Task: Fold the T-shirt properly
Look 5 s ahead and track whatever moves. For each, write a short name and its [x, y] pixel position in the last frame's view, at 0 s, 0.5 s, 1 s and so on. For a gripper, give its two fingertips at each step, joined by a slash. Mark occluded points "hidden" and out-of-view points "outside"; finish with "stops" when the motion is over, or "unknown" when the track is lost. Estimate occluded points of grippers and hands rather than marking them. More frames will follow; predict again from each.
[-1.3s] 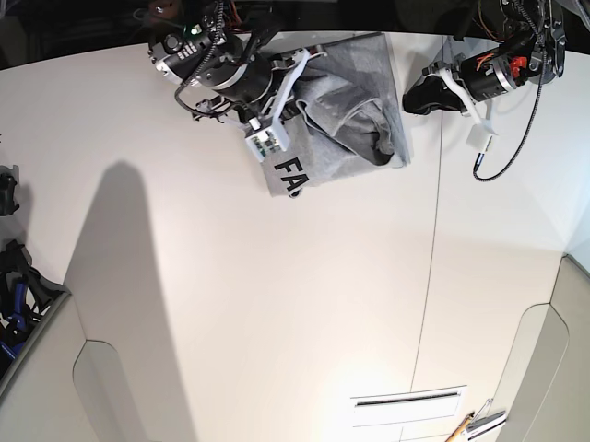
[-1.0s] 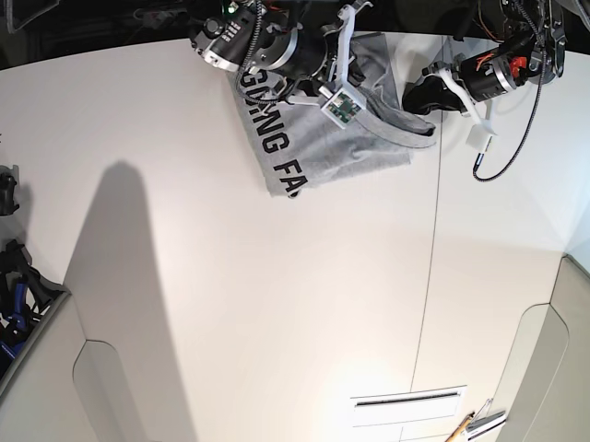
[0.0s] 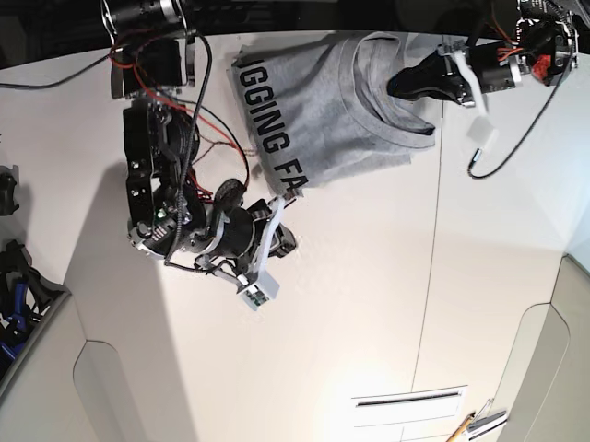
grey T-shirt with black lettering: [325, 110] [331, 111] [348, 113] [359, 116] [350, 119] [342, 122] [251, 133] [159, 144] [104, 150] stops
robot's left gripper: [387, 83]/[387, 82] [374, 81]/[374, 81] [390, 177]/[389, 176] [416, 228]/[415, 227] [538, 243]/[537, 243] [527, 208]/[527, 208] [527, 208]/[526, 209] [526, 210]/[525, 210] [583, 180]/[582, 180] [571, 13]/[570, 13] outside
robot's right gripper: [285, 249]/[284, 249] [275, 184]/[275, 184] [272, 114]/[272, 114] [269, 198]/[269, 199] [358, 141]/[357, 141] [285, 135]/[284, 135] [125, 138]/[125, 138] [85, 157]/[84, 157] [126, 161]/[125, 161] outside outside

